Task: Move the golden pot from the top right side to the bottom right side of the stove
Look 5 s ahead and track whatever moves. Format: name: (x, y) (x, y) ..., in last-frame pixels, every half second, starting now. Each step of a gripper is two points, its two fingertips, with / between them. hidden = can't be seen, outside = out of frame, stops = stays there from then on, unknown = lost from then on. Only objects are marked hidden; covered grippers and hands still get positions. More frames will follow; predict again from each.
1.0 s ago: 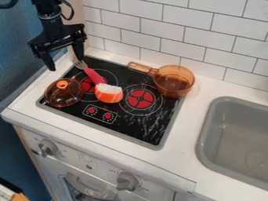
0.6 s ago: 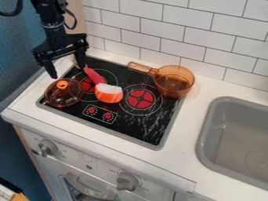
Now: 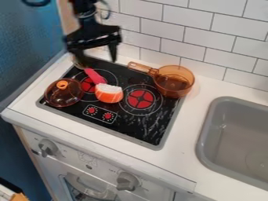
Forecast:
golden translucent pot: (170, 80) (170, 80) (170, 80) (170, 80) (170, 80) (174, 74) (178, 64) (166, 89) (152, 112) (148, 124) (152, 125)
black robot gripper: (85, 66)/(114, 62) (119, 64)/(147, 59) (138, 78)/(166, 74) (146, 85)/(169, 84) (152, 89)/(160, 88) (155, 82)/(162, 81) (156, 71)/(162, 70) (142, 97)/(148, 96) (127, 120)/(134, 120) (124, 130)/(132, 129) (129, 133)/(137, 132)

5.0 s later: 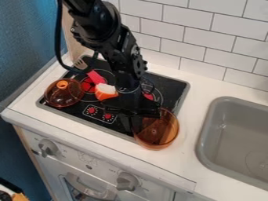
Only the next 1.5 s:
black robot gripper: (129, 133)/(137, 132) (126, 131)/(141, 130) (122, 122)/(147, 120) (118, 116)/(151, 113)

